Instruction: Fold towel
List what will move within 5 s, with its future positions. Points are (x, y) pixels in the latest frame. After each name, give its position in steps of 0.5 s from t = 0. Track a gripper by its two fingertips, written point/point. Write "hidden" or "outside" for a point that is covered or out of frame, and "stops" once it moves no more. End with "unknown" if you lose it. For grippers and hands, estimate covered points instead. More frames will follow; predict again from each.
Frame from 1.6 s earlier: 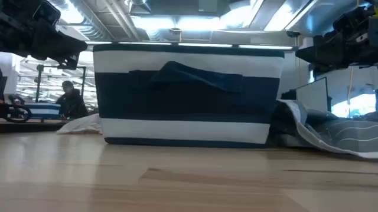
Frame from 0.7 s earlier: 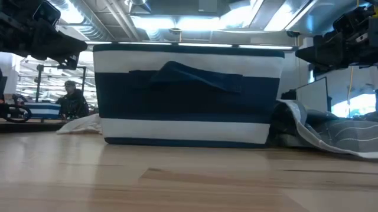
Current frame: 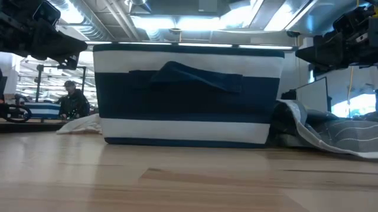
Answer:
navy and white striped fabric basket: (188, 95) (188, 95) (188, 95) (188, 95) (188, 95) (188, 95) (188, 95) (188, 95) (188, 95) (194, 99) (208, 106)
robot's left gripper: (84, 47)/(84, 47) (84, 47)/(84, 47) (84, 47)/(84, 47) (86, 39)/(86, 39) (96, 5)/(96, 5) (135, 27)/(135, 27) (121, 59)/(122, 58) (156, 67)/(159, 64) (166, 96)/(167, 95) (173, 94)/(173, 94) (181, 98)/(181, 99)
robot's right gripper: (296, 55)/(295, 56) (296, 56)/(295, 56) (296, 55)/(295, 56) (296, 50)/(296, 51) (291, 47)/(291, 47) (292, 41)/(292, 42) (274, 44)/(274, 45) (249, 63)/(250, 64) (252, 73)/(253, 74) stops

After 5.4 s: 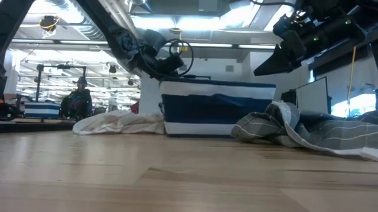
navy and white striped fabric basket: (216, 108) (214, 108) (214, 108) (214, 108) (214, 108) (214, 108) (214, 108) (214, 108) (215, 108) (213, 106) (209, 103)
white towel with red stripes: (122, 123) (122, 123) (121, 123) (120, 123) (115, 123) (111, 124) (111, 124) (108, 123) (93, 96) (89, 65) (79, 67)
robot's left gripper: (186, 87)/(187, 90) (151, 72)/(155, 73) (102, 125)/(107, 126) (93, 138)/(94, 140) (59, 110)/(59, 110) (88, 92)/(89, 92) (92, 124)/(100, 125) (94, 128)/(94, 128) (87, 45)/(87, 44) outside outside
robot's right gripper: (254, 74)/(254, 74) (253, 73)/(254, 73) (253, 73)/(254, 74) (253, 74)/(254, 74) (250, 45)/(249, 46) (247, 58)/(246, 59) (246, 76)/(245, 75) (246, 75)/(245, 74) (241, 46)/(240, 47) (231, 87)/(230, 86) (218, 88)/(219, 86)

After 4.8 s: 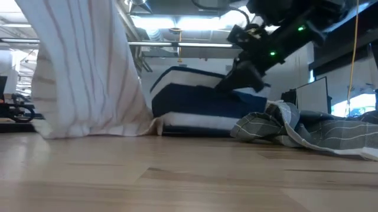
white towel with red stripes: (86, 62) (68, 74) (88, 88) (112, 105) (145, 128) (147, 130) (140, 124) (117, 102) (114, 99) (141, 116) (155, 123)
robot's right gripper: (216, 89)/(217, 88) (216, 83)/(216, 81) (218, 37)/(216, 41) (285, 62)/(273, 66) outside/(264, 13) outside/(218, 15) outside outside (203, 111)/(204, 112) (366, 174)/(327, 160) (319, 59)/(302, 65)

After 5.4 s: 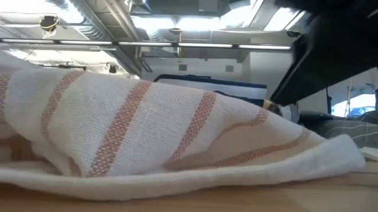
white towel with red stripes: (151, 134) (151, 135) (151, 135) (148, 135) (147, 136) (147, 137) (146, 138) (142, 138) (140, 138) stops
robot's left gripper: outside (30, 67)/(22, 71) outside outside (18, 37)/(1, 34) outside outside outside outside outside outside
robot's right gripper: (277, 103)/(272, 102) (257, 108)/(257, 105) (259, 109)/(258, 107) (258, 109)/(257, 106) (260, 110)/(258, 107) (261, 110)/(259, 108) (261, 110)/(259, 108) (257, 107)/(256, 106) (258, 107)/(256, 106) (270, 111)/(265, 110) (285, 158)/(279, 151)

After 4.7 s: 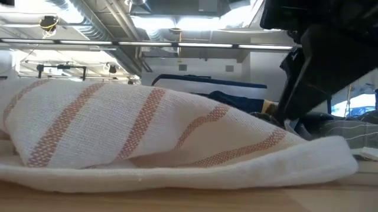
white towel with red stripes: (138, 138) (139, 138) (134, 127) (125, 107) (144, 91) (240, 87) (197, 79) (171, 71) (172, 69) (160, 69) (172, 83)
robot's right gripper: (288, 122)/(279, 122) (287, 158)/(280, 152) (296, 157)/(295, 157) outside outside outside outside outside outside outside outside

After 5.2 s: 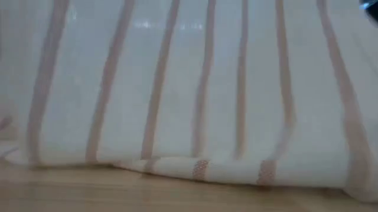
white towel with red stripes: (189, 91) (168, 109) (183, 141) stops
robot's left gripper: outside outside outside outside outside outside outside outside outside (0, 108)/outside (2, 120)/outside
robot's right gripper: outside (325, 29)/(324, 30) (314, 96)/(314, 96) (292, 87)/(291, 87) (289, 87)/(289, 87) (291, 95)/(291, 95) (291, 94)/(290, 94) (290, 94)/(290, 94) (287, 89)/(287, 89) stops

